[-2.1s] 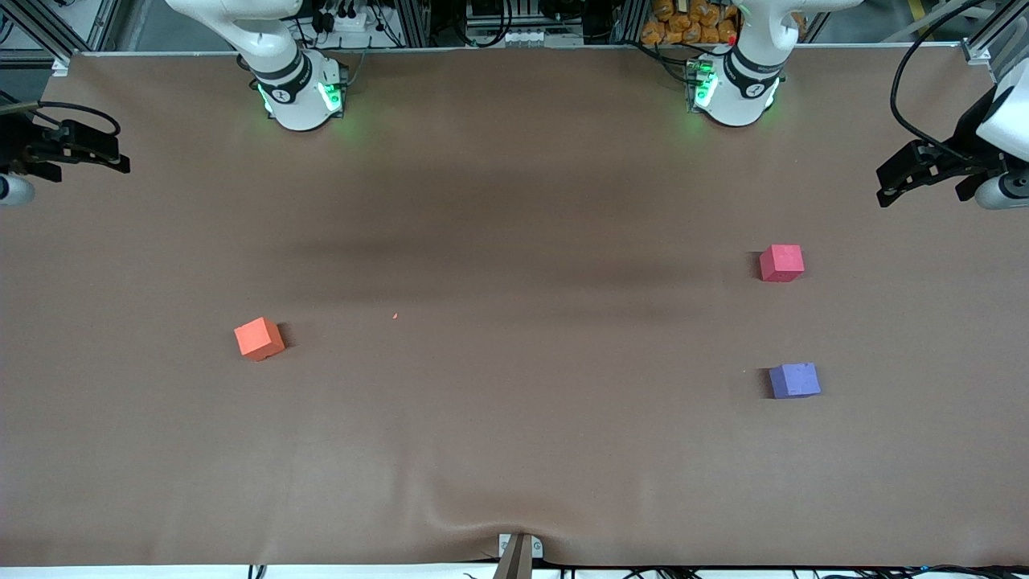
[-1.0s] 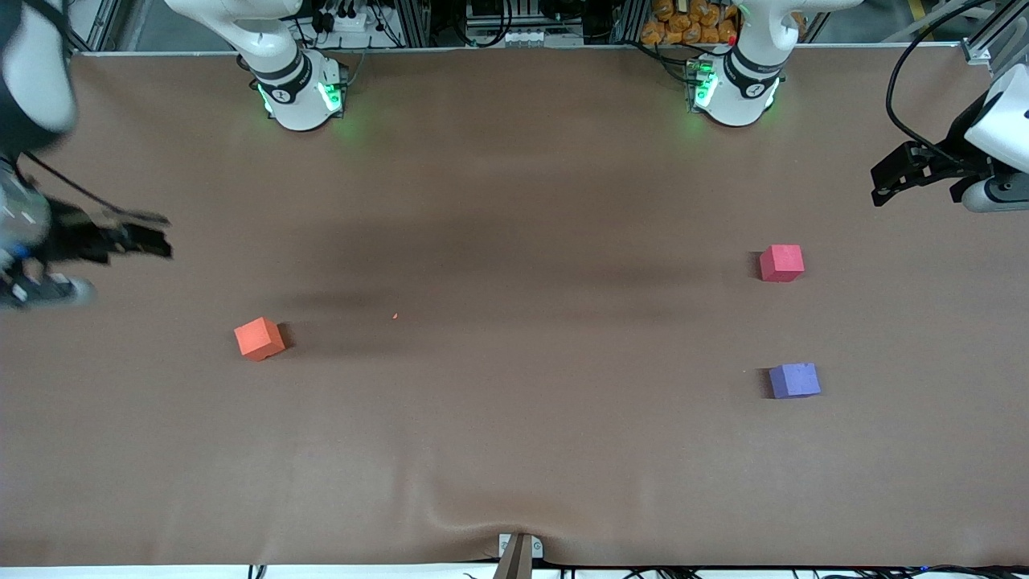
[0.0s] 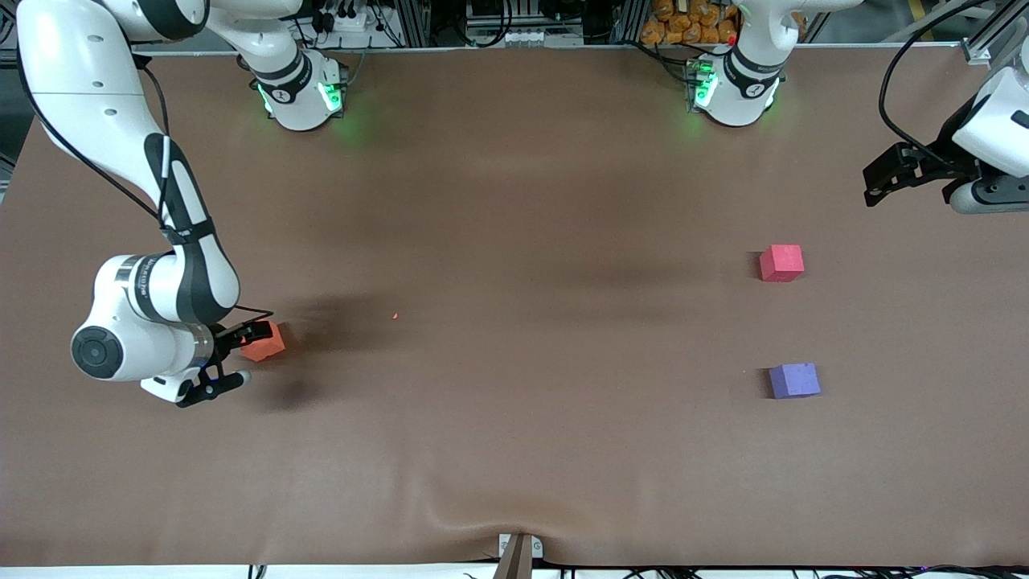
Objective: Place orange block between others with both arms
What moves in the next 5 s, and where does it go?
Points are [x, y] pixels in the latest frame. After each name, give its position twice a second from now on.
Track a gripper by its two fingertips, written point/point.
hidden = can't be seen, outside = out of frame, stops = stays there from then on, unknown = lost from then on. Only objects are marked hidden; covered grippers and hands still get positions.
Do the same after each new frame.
orange block: [260, 339] [260, 339] [310, 338] [364, 337] [419, 331] [474, 320] [529, 309] [561, 302] stops
robot's left gripper: [870, 202]/[941, 198] [866, 205]/[936, 201] [864, 206]/[933, 203] [865, 207]/[934, 203] [863, 206]/[932, 202] [860, 206]/[929, 203] [829, 215]/[895, 213] [762, 244]/[823, 241] [663, 264]/[717, 255] [584, 301]/[627, 281] [552, 311]/[587, 287]
robot's right gripper: [226, 349]/[266, 333] [232, 348]/[271, 332] [241, 346]/[267, 334] [273, 367]/[295, 358] [441, 314]/[462, 315] [529, 288]/[550, 291] [547, 280]/[573, 283] [519, 286]/[559, 291] [335, 250]/[383, 257] [139, 218]/[198, 213] [46, 206]/[113, 194]

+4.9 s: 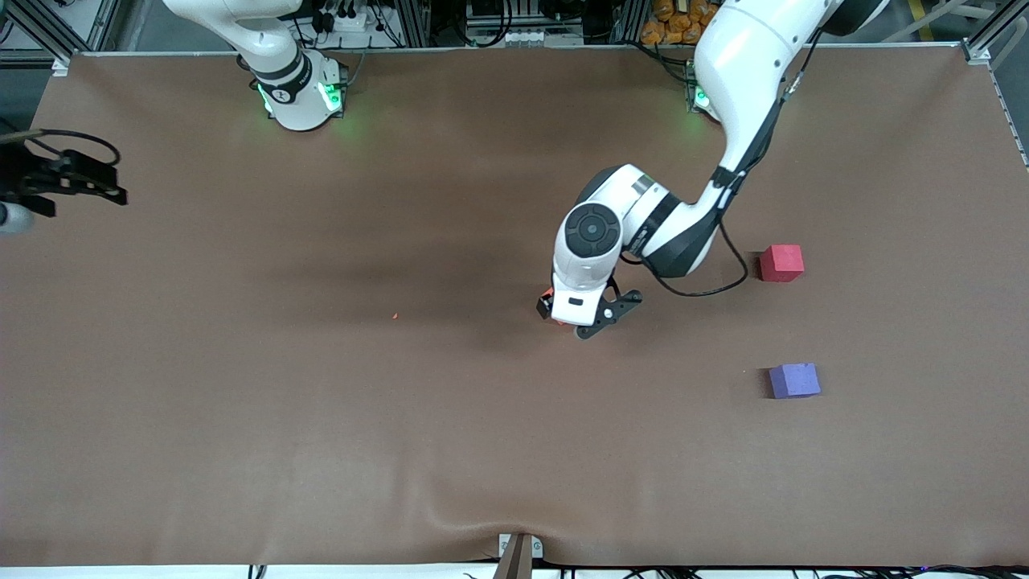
orange block: [561, 301] hidden hidden hidden hidden [759, 326] [779, 324] [786, 320] stops
robot's left gripper: [554, 310]/[591, 285] [544, 314]/[578, 289] [543, 309]/[575, 283] [564, 315]/[586, 301] [663, 334]/[687, 324] [744, 321]/[770, 317] [771, 319]/[796, 318] stops
robot's right gripper: [57, 209]/[123, 198] [42, 201]/[108, 190] [36, 198]/[101, 188] stops

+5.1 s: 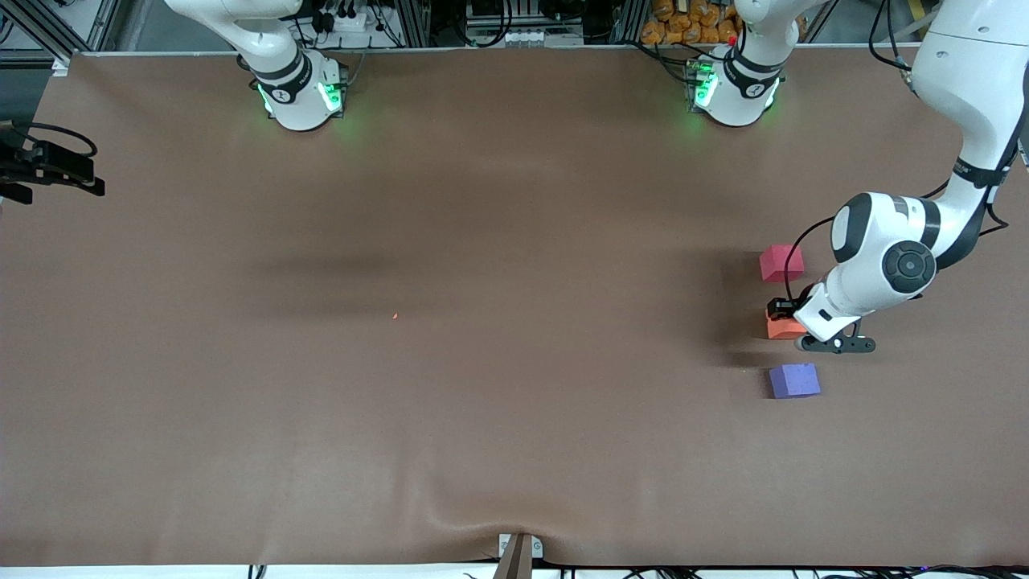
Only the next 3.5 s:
robot's left gripper: [775, 317]/[803, 317] [778, 322]/[822, 322] [815, 321]/[871, 322] [863, 292]/[932, 290] [874, 253]/[948, 251] [893, 225]/[966, 221] [890, 191]/[961, 186] [887, 169]/[957, 165]

